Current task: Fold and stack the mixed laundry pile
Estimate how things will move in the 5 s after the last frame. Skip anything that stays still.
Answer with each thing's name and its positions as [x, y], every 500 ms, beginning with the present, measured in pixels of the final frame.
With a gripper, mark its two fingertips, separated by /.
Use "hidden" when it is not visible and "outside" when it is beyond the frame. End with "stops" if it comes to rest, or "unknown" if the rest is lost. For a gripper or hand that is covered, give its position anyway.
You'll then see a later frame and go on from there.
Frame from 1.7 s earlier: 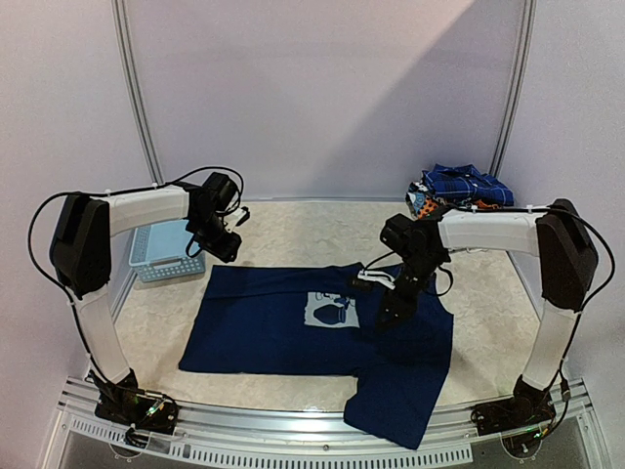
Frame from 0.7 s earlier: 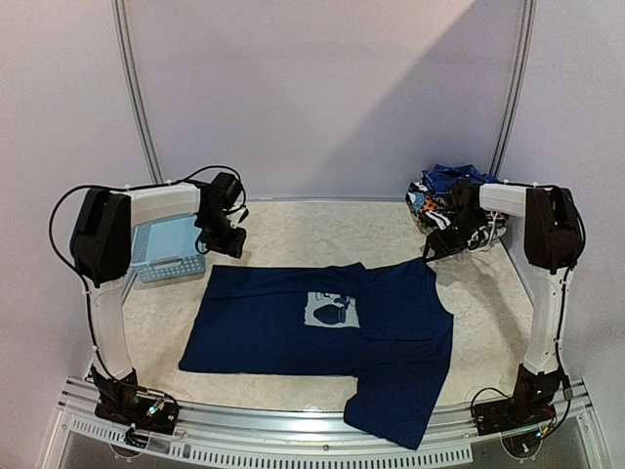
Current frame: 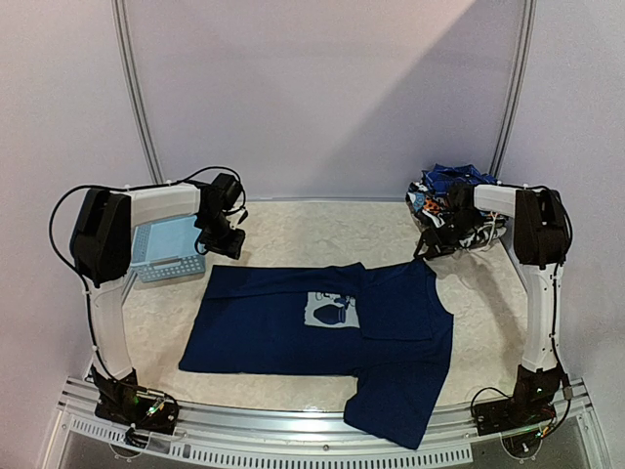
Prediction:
robot's left gripper: [224, 253]/[238, 257] [222, 254]/[236, 259] [218, 253]/[231, 258] [208, 255]/[222, 258] [218, 262]/[231, 263] [230, 264]/[242, 263] [228, 284]/[239, 284] [225, 285]/[235, 285] [221, 253]/[232, 256] [216, 267]/[228, 270] [216, 266]/[227, 269]
robot's right gripper: [415, 257]/[426, 257] [422, 262]/[424, 262] [436, 259]/[436, 259] [442, 263]/[442, 263] [441, 261]/[449, 261] [436, 251]/[447, 250] [440, 262]/[441, 263] [445, 264]/[449, 264] [455, 241]/[465, 237] [440, 331]/[439, 315] [433, 337]/[431, 321]

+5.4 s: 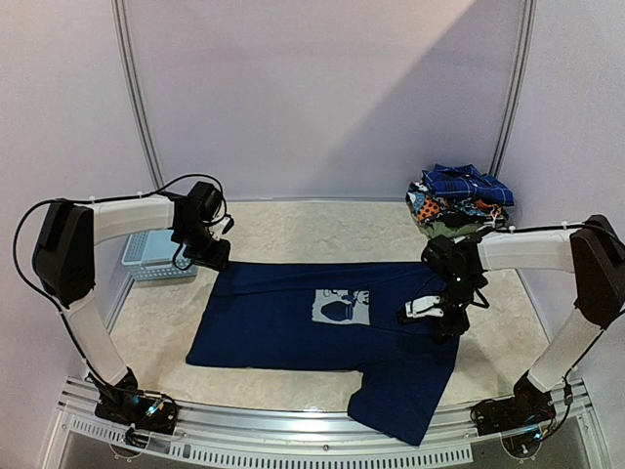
robot's left gripper: [216, 266]/[227, 269] [215, 266]/[227, 269] [215, 266]/[227, 269] [215, 266]/[227, 269] [215, 266]/[227, 270] [215, 266]/[227, 270] [216, 267]/[227, 270] [216, 267]/[227, 270] [216, 267]/[227, 270] [218, 273]/[228, 277] [230, 286]/[241, 293]
robot's right gripper: [438, 343]/[435, 330] [435, 333]/[434, 329] [436, 328]/[436, 327] [437, 334]/[436, 322] [432, 337]/[430, 326] [434, 338]/[434, 332] [435, 331]/[434, 330] [441, 327]/[441, 327] [444, 326]/[444, 325] [443, 329]/[442, 326] [430, 342]/[428, 328]

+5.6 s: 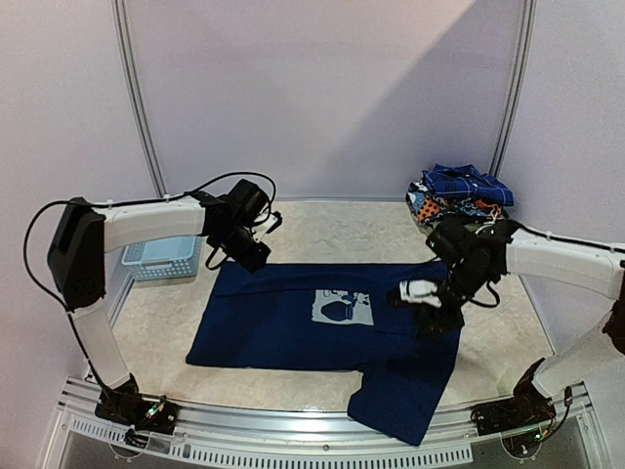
navy printed T-shirt: [338, 327] [338, 327] [337, 324] [334, 312] stops
robot's left gripper: [249, 256]/[262, 266] [231, 265]/[241, 270] [227, 265]/[237, 268] [222, 253]/[231, 256] [190, 183]/[223, 192] [194, 220]/[218, 230] [190, 251]/[211, 262] [184, 252]/[206, 263] [183, 252]/[204, 264] [181, 286]/[204, 292] [176, 347]/[198, 346]
robot's right gripper: [418, 338]/[416, 322] [435, 265]/[439, 260] [439, 267]/[443, 263] [433, 257]/[437, 253] [447, 234]/[460, 208] [438, 382]/[425, 360] [432, 421]/[417, 408] [421, 422]/[407, 410] [418, 420]/[409, 413] [410, 392]/[409, 391] [411, 370]/[411, 369]

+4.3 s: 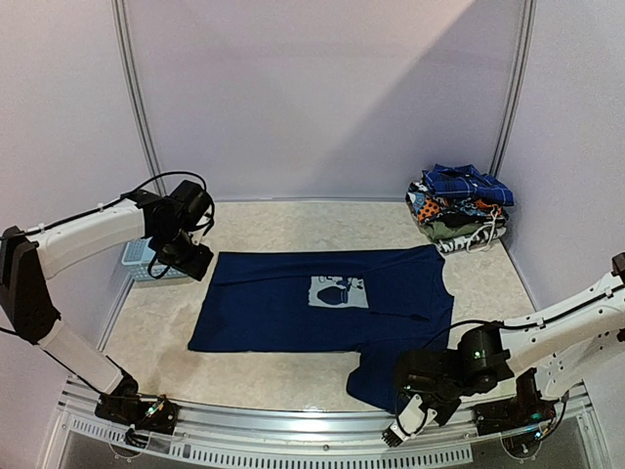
navy printed T-shirt: [334, 312] [333, 310] [332, 309] [332, 309] [331, 305] [332, 297] [334, 288] [336, 283] [338, 280] stops
robot's left gripper: [182, 264]/[205, 274] [176, 330]/[198, 331] [184, 347]/[202, 345] [190, 346]/[199, 346] [196, 333]/[196, 333] [205, 298]/[205, 298] [203, 278]/[203, 278] [215, 260]/[215, 260] [215, 248]/[215, 248] [211, 251]/[211, 251] [212, 254]/[212, 254]
robot's right gripper: [410, 410]/[409, 409] [411, 369]/[411, 368] [410, 370]/[410, 369] [411, 371]/[411, 370] [417, 356]/[417, 355] [439, 282]/[439, 281] [447, 246]/[447, 246] [446, 241]/[447, 240] [439, 229]/[440, 228] [433, 225]/[433, 224] [426, 227]/[427, 226]

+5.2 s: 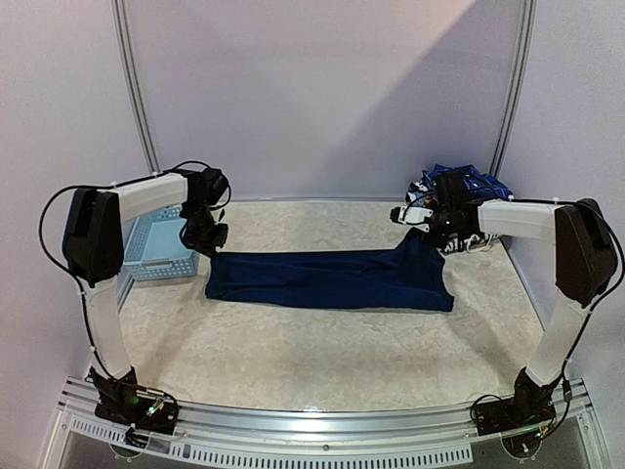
navy printed T-shirt: [337, 278] [336, 278] [335, 278] [334, 278] [334, 278] [334, 280] [334, 288] [334, 291] [334, 291] [333, 295] [328, 305]
robot's left gripper: [213, 257]/[213, 257] [198, 254]/[214, 254] [201, 294]/[219, 292] [205, 289]/[224, 287] [207, 286]/[219, 284] [212, 287]/[213, 287] [206, 304]/[206, 304] [189, 306]/[204, 301] [202, 324]/[214, 317] [216, 317]/[217, 316] [200, 337]/[203, 335]
robot's right gripper: [423, 228]/[423, 228] [422, 228]/[430, 210] [449, 302]/[456, 289] [445, 312]/[450, 306] [450, 297]/[450, 297] [452, 304]/[452, 304] [455, 308]/[456, 308] [456, 310]/[456, 310] [455, 310]/[455, 310] [455, 310]/[455, 310] [458, 321]/[458, 321]

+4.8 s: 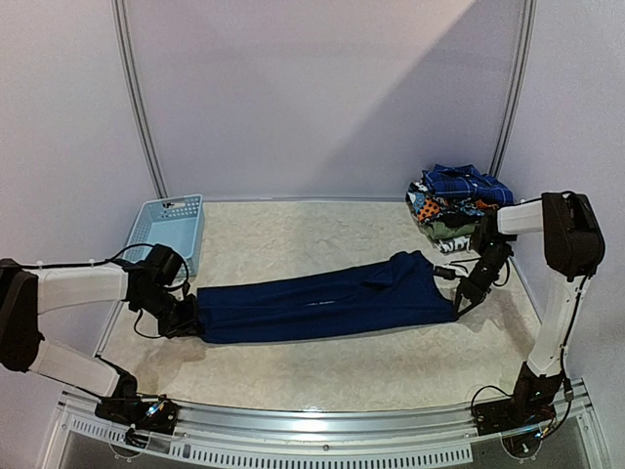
robot's left gripper: [202, 333]/[203, 332] [181, 295]/[199, 291] [303, 245]/[320, 253] [377, 263]/[387, 277] [383, 280]/[389, 290] [385, 283]/[386, 283] [361, 271]/[361, 271] [371, 255]/[371, 255] [354, 270]/[357, 269] [316, 267]/[330, 271] [245, 332]/[258, 339]
robot's right gripper: [456, 316]/[456, 316] [462, 291]/[469, 285] [449, 272]/[457, 268] [446, 274]/[453, 271] [444, 276]/[450, 274] [443, 279]/[448, 278] [443, 281]/[448, 280] [443, 282]/[448, 280] [443, 282]/[448, 281] [420, 253]/[426, 250] [406, 259]/[414, 257]

